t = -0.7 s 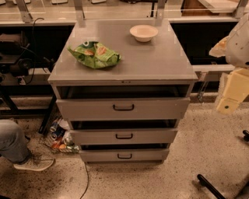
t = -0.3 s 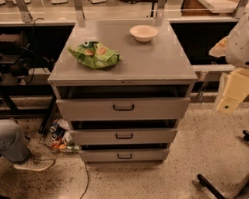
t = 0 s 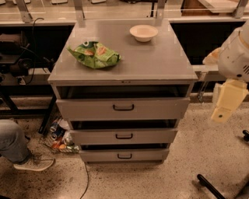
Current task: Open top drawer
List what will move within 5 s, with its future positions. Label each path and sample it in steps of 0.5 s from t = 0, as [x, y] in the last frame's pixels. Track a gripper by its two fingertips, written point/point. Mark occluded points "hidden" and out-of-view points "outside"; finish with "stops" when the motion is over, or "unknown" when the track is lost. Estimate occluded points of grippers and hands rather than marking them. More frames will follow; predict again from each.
grey drawer with black handle: [123, 102] [123, 102] [123, 102] [123, 102] [123, 102] [123, 102] [123, 102] [123, 102] [123, 103] [123, 107] [123, 116]
robot gripper: [204, 62]/[216, 121] [173, 87]/[185, 142] [162, 95]/[171, 146] [161, 95]/[166, 143] [160, 94]/[161, 140] [159, 91]/[158, 134] [158, 90]/[155, 129] [157, 91]/[153, 125] [156, 95]/[153, 118] [156, 104]/[154, 119] [159, 122]/[158, 136]

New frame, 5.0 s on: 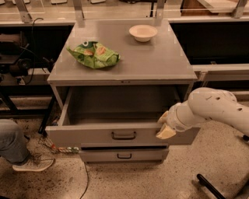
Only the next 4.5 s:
grey drawer with black handle: [123, 116] [122, 119] [122, 122] [124, 126] stops
robot gripper: [159, 122]/[158, 136] [161, 126]/[159, 141] [163, 131]/[161, 145] [167, 138]/[165, 153] [168, 141]/[165, 157] [168, 141]/[165, 157] [168, 141]/[165, 157] [174, 124]/[170, 158] [184, 106]/[181, 154] [193, 94]/[190, 150]

